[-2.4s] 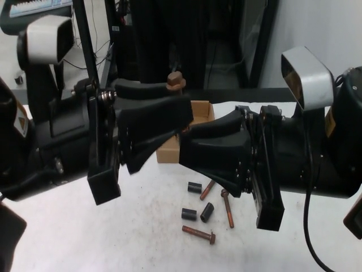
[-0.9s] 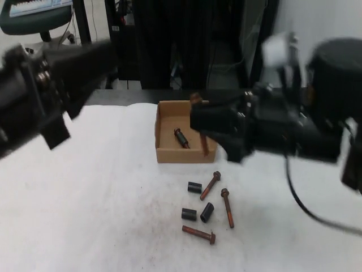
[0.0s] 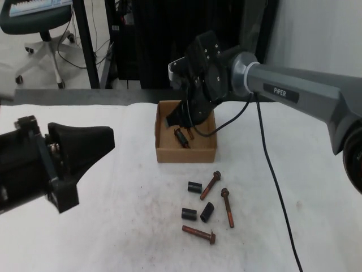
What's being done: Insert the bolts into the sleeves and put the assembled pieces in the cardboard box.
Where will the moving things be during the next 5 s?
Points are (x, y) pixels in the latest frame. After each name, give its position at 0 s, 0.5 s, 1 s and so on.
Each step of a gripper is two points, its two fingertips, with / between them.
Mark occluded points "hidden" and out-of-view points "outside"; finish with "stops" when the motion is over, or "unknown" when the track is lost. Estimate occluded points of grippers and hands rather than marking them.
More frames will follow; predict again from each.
rusty bolt: (187, 125) (190, 127) (192, 133) (191, 135) hidden hidden hidden hidden (190, 135) (190, 135) hidden
bolt with black sleeve: (182, 139) (179, 140) (174, 142) (173, 143) (173, 143) (173, 143) (173, 143) (173, 143) (173, 143) hidden (173, 143)
black sleeve: (195, 188) (195, 188) (195, 188) (195, 188) (195, 188) (195, 188) (194, 187) (192, 171) (209, 109) (312, 73) (349, 93)
left gripper: (113, 139)/(110, 135) (110, 149)/(107, 144) (110, 160)/(106, 156) (108, 169)/(105, 165) (106, 186)/(103, 182) (105, 194)/(102, 190) (103, 193)/(101, 189) (103, 188)/(100, 184) (114, 171)/(111, 167) (175, 174)/(167, 167) (218, 174)/(205, 166)
right gripper: (182, 122)/(188, 119) (184, 123)/(193, 119) (187, 139)/(197, 131) (192, 171)/(194, 158) (195, 193)/(192, 176) (196, 199)/(192, 181) (195, 195)/(193, 182) (192, 178)/(191, 167) (207, 115)/(207, 107) (307, 86)/(310, 75) (340, 109)/(344, 100)

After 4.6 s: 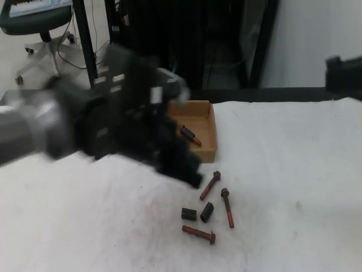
black sleeve: (333, 66) (350, 93) (350, 95) (350, 95) (350, 95) (350, 95) (350, 95) (350, 94) (340, 101) (315, 119) (217, 171)
rusty bolt: (210, 185) (210, 185) (210, 185) (210, 185) (210, 185) (210, 185) (210, 185) (211, 184) (214, 144) (219, 48) (182, 99)
left gripper: (187, 175)/(179, 167) (218, 176)/(206, 168) (220, 185)/(209, 174) (219, 192)/(207, 180) (216, 197)/(205, 186) (215, 192)/(207, 183) (214, 191)/(208, 183) (215, 189)/(209, 182) (220, 146)/(213, 140) (227, 45)/(221, 41) (184, 88)/(179, 83)
right gripper: (328, 80)/(330, 69) (340, 109)/(344, 100) (340, 110)/(344, 101) (339, 110)/(343, 101) (339, 110)/(343, 101) (339, 110)/(343, 101) (339, 110)/(343, 101) (339, 110)/(343, 101) (330, 116)/(334, 106) (307, 132)/(312, 121) (211, 185)/(214, 173)

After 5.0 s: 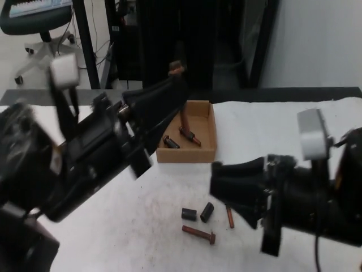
black sleeve: (217, 171) (191, 172) (179, 166) (177, 167) (175, 170) (172, 162) (171, 161) (170, 163) (169, 162) (169, 162) (170, 156)
rusty bolt: (182, 99) (177, 115) (177, 119) (171, 118) (167, 117) (166, 118) (170, 138) (167, 138) (165, 126) (166, 123) (163, 117)
left gripper: (184, 88)/(179, 83) (183, 105)/(176, 99) (182, 108)/(176, 102) (176, 106)/(170, 100) (172, 106)/(166, 101) (171, 109)/(165, 103) (176, 131)/(170, 125) (171, 132)/(163, 122) (162, 122)/(154, 111) (159, 128)/(154, 113) (161, 137)/(155, 120)
right gripper: (211, 185)/(214, 173) (185, 188)/(189, 175) (173, 183)/(177, 169) (171, 185)/(175, 170) (169, 188)/(173, 173) (166, 178)/(170, 164) (165, 177)/(169, 163) (164, 179)/(168, 165) (163, 180)/(167, 165) (163, 179)/(167, 164) (164, 171)/(168, 157)

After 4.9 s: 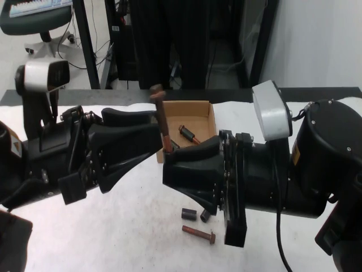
black sleeve: (169, 158) (172, 147) (180, 134) (202, 100) (197, 87) hidden hidden (195, 128) (194, 129) stops
rusty bolt: (163, 119) (166, 109) (181, 141) (202, 109) (198, 93) (195, 105) (195, 122) (196, 130) (196, 131) stops
left gripper: (161, 137)/(155, 120) (161, 139)/(157, 122) (154, 134)/(150, 119) (128, 113)/(124, 107) (121, 110)/(118, 105) (119, 109)/(115, 104) (120, 112)/(116, 107) (122, 117)/(118, 112) (123, 121)/(119, 117) (124, 126)/(120, 122) (125, 130)/(121, 126)
right gripper: (163, 174)/(167, 159) (166, 161)/(171, 147) (173, 146)/(179, 132) (195, 109)/(200, 99) (192, 93)/(199, 86) (190, 103)/(197, 99) (188, 116)/(197, 111) (186, 117)/(199, 111) (204, 142)/(217, 136) (222, 167)/(236, 160) (235, 189)/(249, 183)

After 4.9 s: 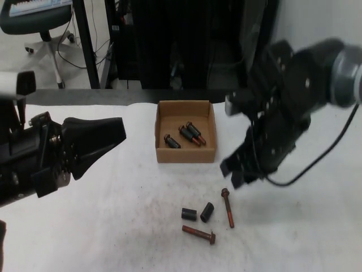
rusty bolt: (228, 208) (228, 207) (228, 207) (227, 207) (227, 207) (228, 208) (229, 208) (260, 131) (296, 67) (326, 54) (345, 47)
left gripper: (124, 130)/(121, 125) (125, 133)/(122, 129) (126, 136)/(122, 132) (126, 136)/(122, 132) (126, 137)/(123, 132) (126, 137)/(123, 132) (126, 137)/(123, 133) (154, 127)/(151, 122) (184, 137)/(179, 130) (208, 183)/(197, 172) (222, 212)/(207, 198)
right gripper: (236, 187)/(251, 180) (228, 199)/(242, 194) (221, 209)/(235, 205) (222, 206)/(233, 202) (223, 203)/(231, 199) (223, 205)/(231, 201) (224, 208)/(231, 203) (254, 127)/(259, 120) (288, 60)/(291, 52) (317, 46)/(321, 38) (335, 38)/(339, 31)

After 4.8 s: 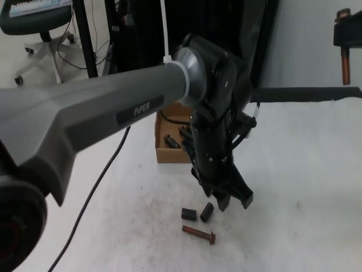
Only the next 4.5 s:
rusty bolt: (344, 46) (345, 48) (345, 50) (345, 52) (345, 52) (345, 52) (346, 45) (337, 19) (276, 31) (235, 61)
black sleeve: (207, 212) (207, 212) (207, 212) (207, 212) (207, 212) (207, 212) (208, 211) hidden (228, 104) (209, 126)
left gripper: (223, 211)/(208, 197) (220, 214)/(206, 200) (218, 217)/(204, 204) (216, 220)/(202, 206) (214, 224)/(200, 211) (212, 223)/(201, 212) (216, 203)/(208, 195) (238, 125)/(231, 119) (234, 114)/(229, 105) (215, 139)/(209, 128)
right gripper: (335, 37)/(339, 30) (335, 39)/(339, 32) (335, 40)/(339, 34) (335, 42)/(339, 35) (335, 42)/(339, 35) (335, 42)/(339, 35) (336, 35)/(340, 28) (329, 8)/(334, 2) (273, 23)/(277, 15) (229, 52)/(232, 43)

